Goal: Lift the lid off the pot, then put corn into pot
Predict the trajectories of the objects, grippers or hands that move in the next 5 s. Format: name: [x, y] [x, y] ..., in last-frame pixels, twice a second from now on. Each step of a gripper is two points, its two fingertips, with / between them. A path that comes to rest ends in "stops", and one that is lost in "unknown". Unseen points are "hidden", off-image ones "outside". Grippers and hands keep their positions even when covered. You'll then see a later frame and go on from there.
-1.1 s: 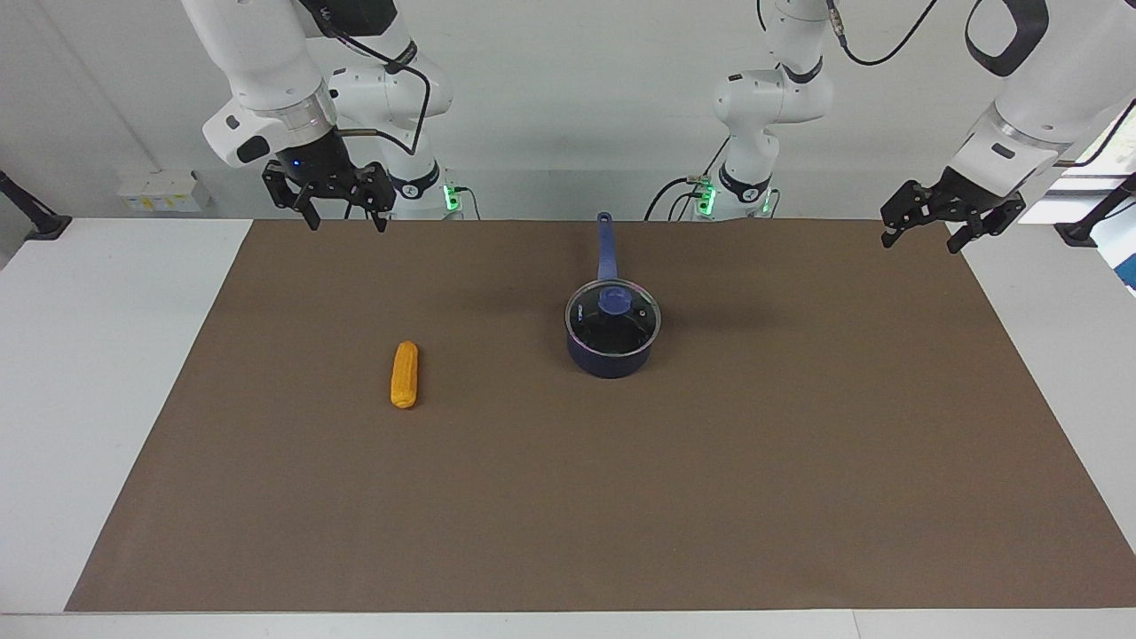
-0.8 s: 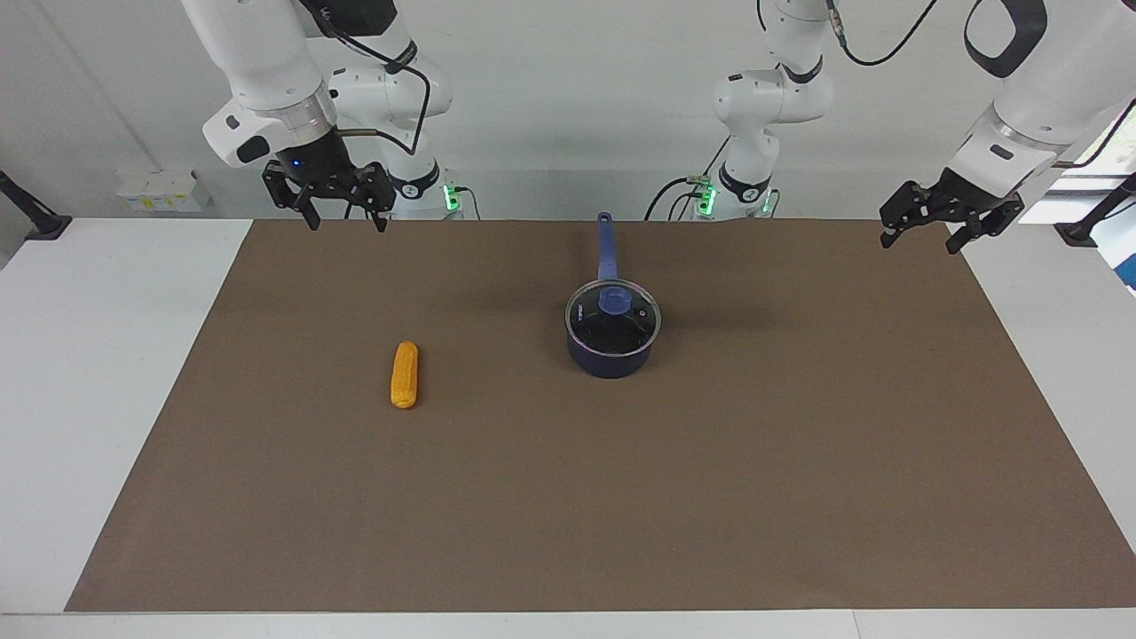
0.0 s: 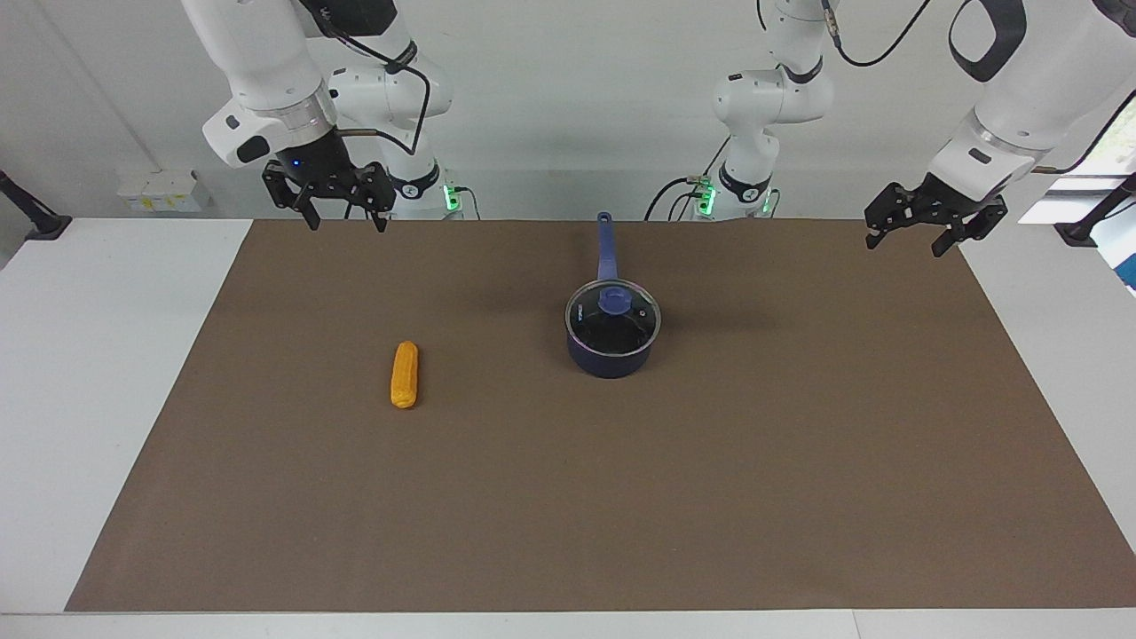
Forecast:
yellow corn cob: [405, 375] [405, 375] [405, 375] [405, 375] [405, 375] [405, 375] [405, 375] [406, 377] [419, 371] [458, 350] [532, 312]
glass lid with blue knob: [612, 316] [612, 316] [612, 316] [612, 316] [612, 316] [612, 316] [612, 315] [611, 312] [630, 315] [688, 330] [774, 347]
robot's left gripper: [875, 244]/[936, 250] [822, 263]/[882, 274] [762, 294]/[819, 307] [676, 310]/[730, 319] [600, 304]/[651, 308] [589, 312]/[638, 315] [592, 312]/[637, 315] [596, 311]/[623, 312] [612, 310]/[640, 309] [673, 328]/[703, 328] [769, 348]/[800, 352]
robot's right gripper: [318, 225]/[380, 227] [317, 226]/[380, 227] [312, 231]/[376, 231] [318, 278]/[381, 278] [349, 354]/[405, 354] [367, 375]/[418, 375] [378, 385]/[426, 384] [400, 388]/[420, 387] [400, 388]/[419, 388] [444, 366]/[464, 365] [524, 319]/[544, 318]

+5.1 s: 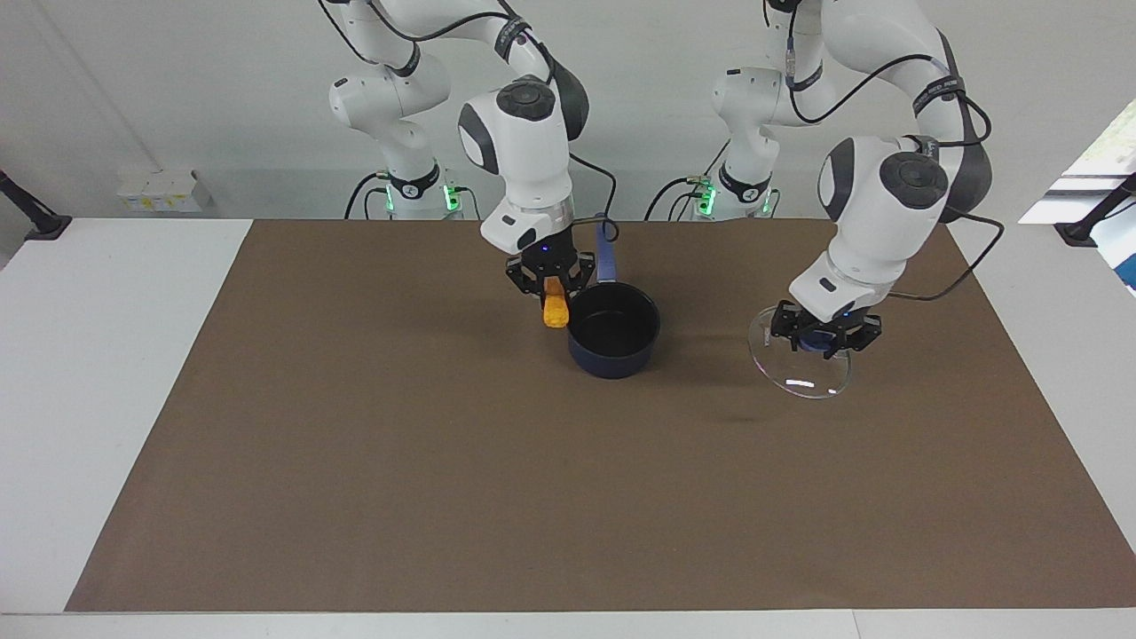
yellow corn cob: [556, 300] [585, 289] [603, 308] [611, 323] [614, 331] [608, 336] [599, 336] stops
glass lid with blue knob: [801, 351] [860, 367] [844, 367] [836, 373] stops
robot's left gripper: [793, 350]/[825, 356] [854, 366]/[885, 374] [836, 366]/[865, 374] [826, 366]/[859, 375] [827, 368]/[878, 376] [852, 363]/[906, 364] [886, 303]/[945, 302] [897, 261]/[959, 260] stops
robot's right gripper: [545, 308]/[565, 306] [576, 296]/[596, 294] [594, 317]/[614, 314] [608, 329]/[627, 326] [605, 341]/[624, 339] [600, 343]/[628, 339] [599, 336]/[642, 330] [533, 300]/[584, 299] [374, 257]/[430, 262] [290, 214]/[350, 222] [267, 207]/[328, 218]

